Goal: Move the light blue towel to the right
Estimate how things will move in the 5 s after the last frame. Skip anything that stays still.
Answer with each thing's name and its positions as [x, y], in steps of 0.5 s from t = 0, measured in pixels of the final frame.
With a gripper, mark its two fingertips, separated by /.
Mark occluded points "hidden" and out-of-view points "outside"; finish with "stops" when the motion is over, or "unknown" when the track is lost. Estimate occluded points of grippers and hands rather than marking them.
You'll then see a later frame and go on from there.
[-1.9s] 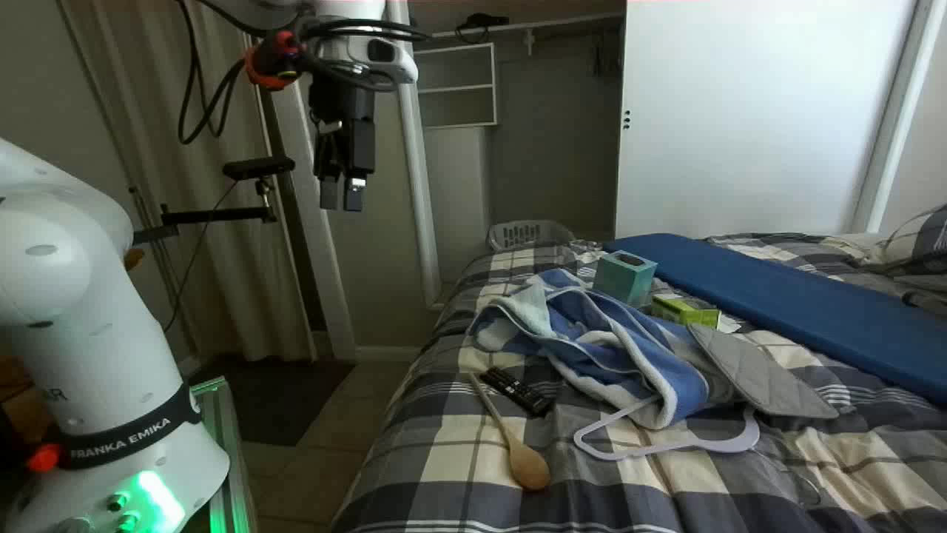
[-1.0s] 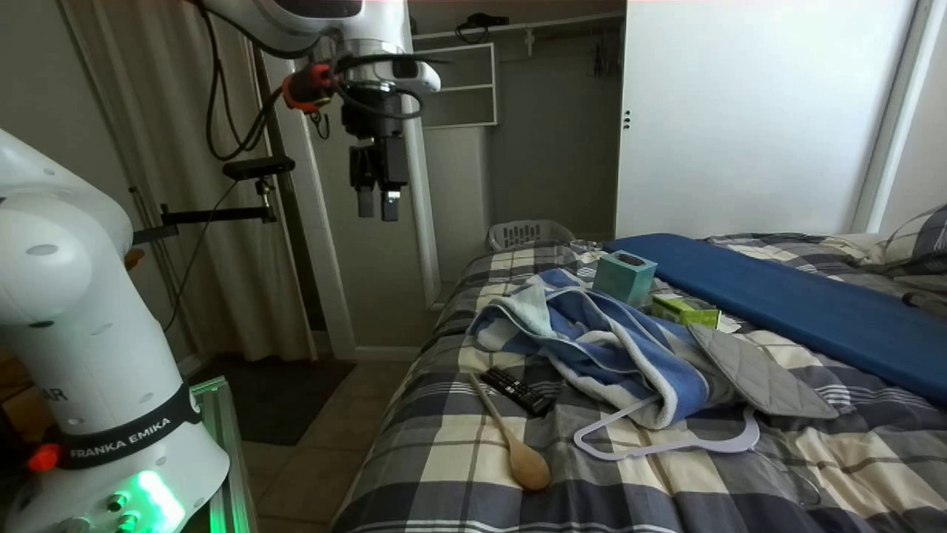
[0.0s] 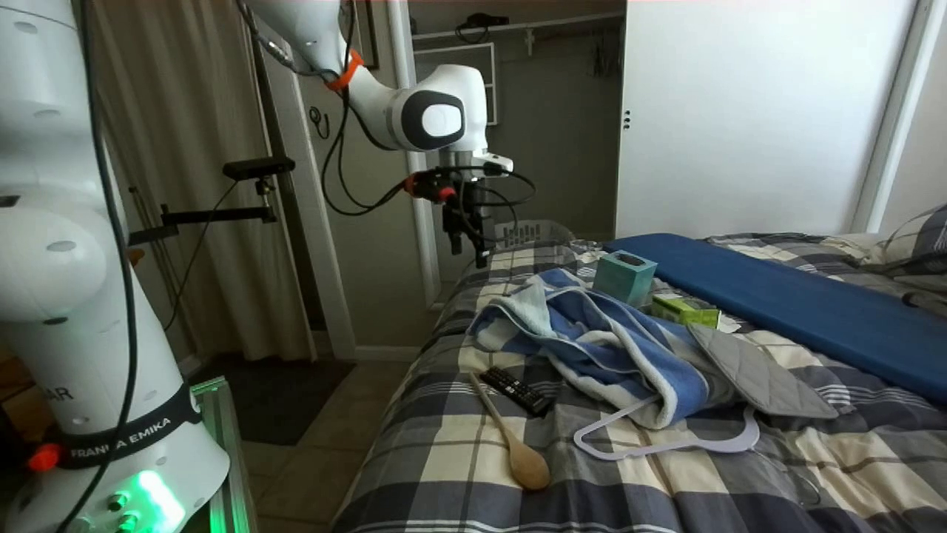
light blue towel: [525, 306] [525, 306] [525, 306] [525, 306] [525, 306] [525, 306] [526, 306] [526, 306] [528, 304] [535, 287] [562, 258]
gripper: [482, 267]/[459, 255] [492, 273]/[470, 262] [492, 272]/[471, 261] [492, 286]/[471, 275] [511, 296]/[489, 290] [518, 298]/[495, 292] [515, 304]/[498, 300] [513, 300]/[508, 298] [511, 295]/[511, 295] [521, 278]/[521, 278] [571, 206]/[571, 206]

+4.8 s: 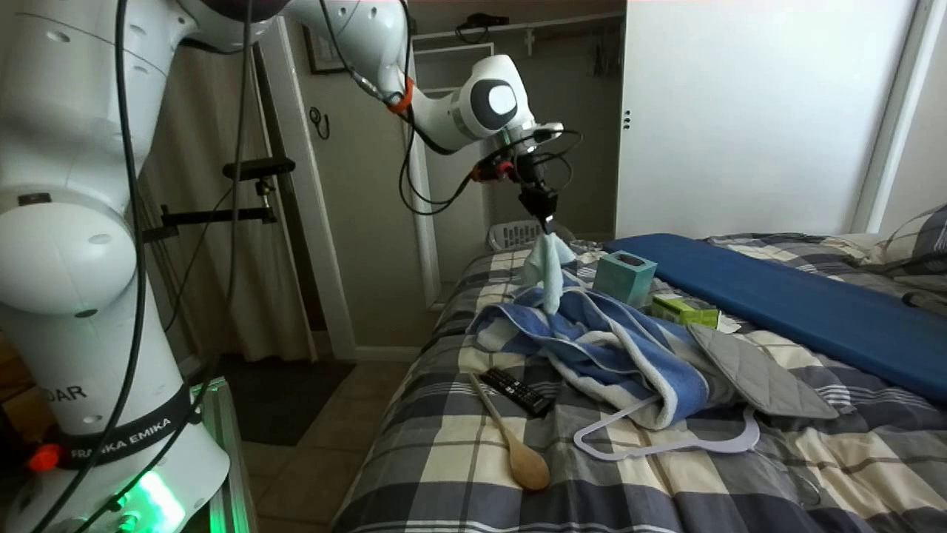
light blue towel: [549, 268] [582, 243] [579, 256] [609, 323] [646, 426] [652, 473] [643, 481] [634, 488] stops
gripper: [550, 233]/[550, 233] [582, 197]/[582, 197] [579, 200]/[579, 200] [610, 253]/[610, 253] [670, 363]/[670, 363] [643, 435]/[643, 435] [647, 431]/[650, 431] [677, 379]/[693, 372] [658, 255]/[666, 240] [619, 210]/[613, 194] [584, 218]/[571, 198]

